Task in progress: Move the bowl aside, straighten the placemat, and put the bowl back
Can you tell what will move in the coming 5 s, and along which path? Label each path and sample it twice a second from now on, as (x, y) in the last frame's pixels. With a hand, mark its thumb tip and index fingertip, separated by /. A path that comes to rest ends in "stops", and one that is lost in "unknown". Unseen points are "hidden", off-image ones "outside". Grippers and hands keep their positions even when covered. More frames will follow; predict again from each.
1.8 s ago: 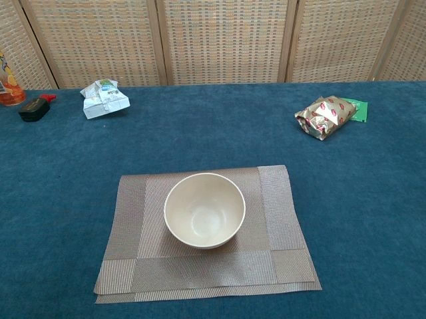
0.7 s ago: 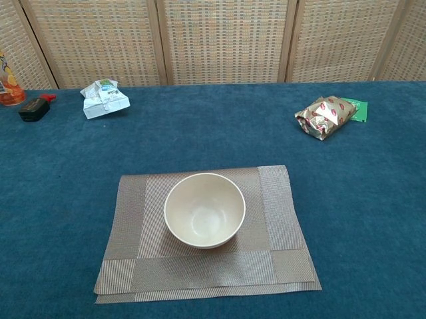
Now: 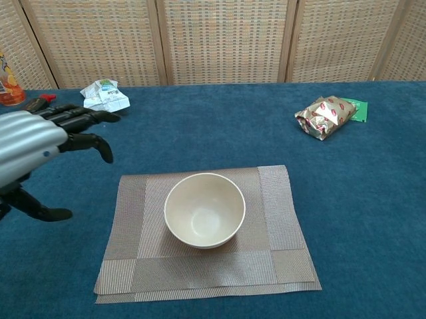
cream bowl: (204, 211) (204, 211) (208, 209) (176, 174) (56, 139) (12, 158) (8, 174) stops
left robot hand: (70, 214)/(110, 161) (144, 239)/(175, 201) (178, 236)/(178, 229) (152, 207)/(150, 200) (39, 171)/(31, 163) (3, 188)/(1, 177) (0, 201)/(12, 158) (4, 200)/(29, 151) (29, 213)/(61, 171) (80, 284)/(108, 254) (89, 295)/(109, 274)

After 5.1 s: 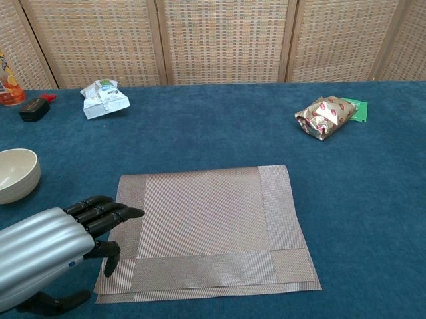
beige woven placemat: (206, 235) (206, 235) (206, 235) (206, 235) (206, 235) (207, 234) (208, 234) (208, 234) (207, 234) (200, 222) (199, 181)
left robot hand: (89, 294)/(107, 275) (96, 292)/(110, 276) (85, 294)/(97, 280) (87, 292)/(98, 280) (89, 294)/(99, 282) (98, 289)/(103, 282) (103, 283)/(107, 279) (104, 276)/(109, 276) (108, 222)/(113, 223) (114, 105)/(120, 104) (104, 69)/(112, 53)

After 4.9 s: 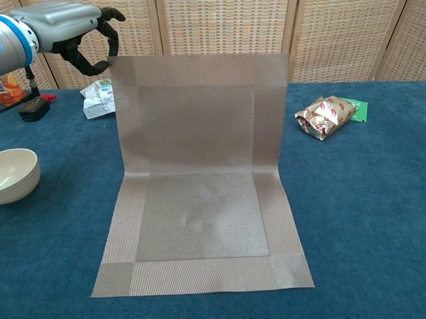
beige woven placemat: (201, 177) (190, 196) (188, 199) (188, 199) (188, 199) (188, 199) (188, 199) (186, 196) stops
left robot hand: (108, 64)/(113, 56) (91, 90)/(108, 40) (42, 115)/(66, 42) outside outside outside outside outside outside outside outside
right robot hand: outside outside outside outside (425, 236)/(371, 148) (308, 288)/(255, 191) (274, 288)/(232, 201) (268, 264)/(234, 199) (266, 246)/(238, 196) (271, 248)/(257, 208) (270, 244)/(275, 234)

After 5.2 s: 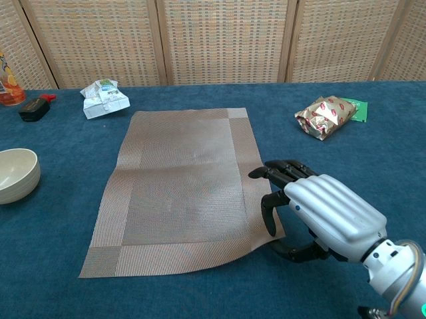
beige woven placemat: (184, 195) (184, 195) (208, 197) (278, 204) (322, 198) (327, 198) (322, 203) stops
left robot hand: outside outside outside outside outside outside outside (58, 154)/(91, 73) (125, 160)/(161, 96) (146, 171)/(181, 115) (163, 180)/(197, 127)
right robot hand: (268, 242)/(273, 235) (270, 243)/(274, 236) (313, 227)/(317, 220) (395, 200)/(397, 192) (425, 176)/(425, 168) outside outside outside outside outside outside

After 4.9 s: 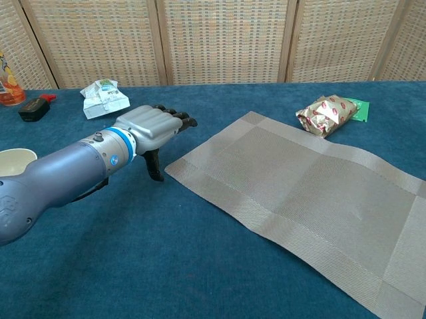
beige woven placemat: (322, 203) (322, 203) (324, 203) (323, 203) (314, 206) (294, 208) (277, 222) (272, 237) (267, 242) (263, 244) (262, 245)
left robot hand: (162, 179)/(196, 124) (168, 180)/(202, 138) (192, 164)/(215, 140) (189, 160)/(199, 150) (180, 151)/(184, 150) (152, 166)/(157, 165) (133, 210)/(138, 211) (125, 253)/(131, 253) (114, 281)/(142, 260) (88, 293)/(144, 236) (36, 256)/(89, 170)

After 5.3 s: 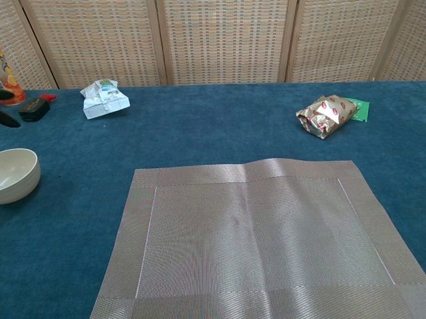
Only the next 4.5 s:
cream bowl: (8, 176) (8, 176) (8, 176) (8, 176) (8, 176) (10, 168) (20, 158) (81, 147) (210, 181) (239, 208)
left robot hand: (0, 206)/(19, 126) outside outside outside outside (0, 195)/(0, 177) (7, 185)/(7, 176) (67, 179)/(65, 171) (183, 212)/(185, 207) (208, 236)/(222, 216)

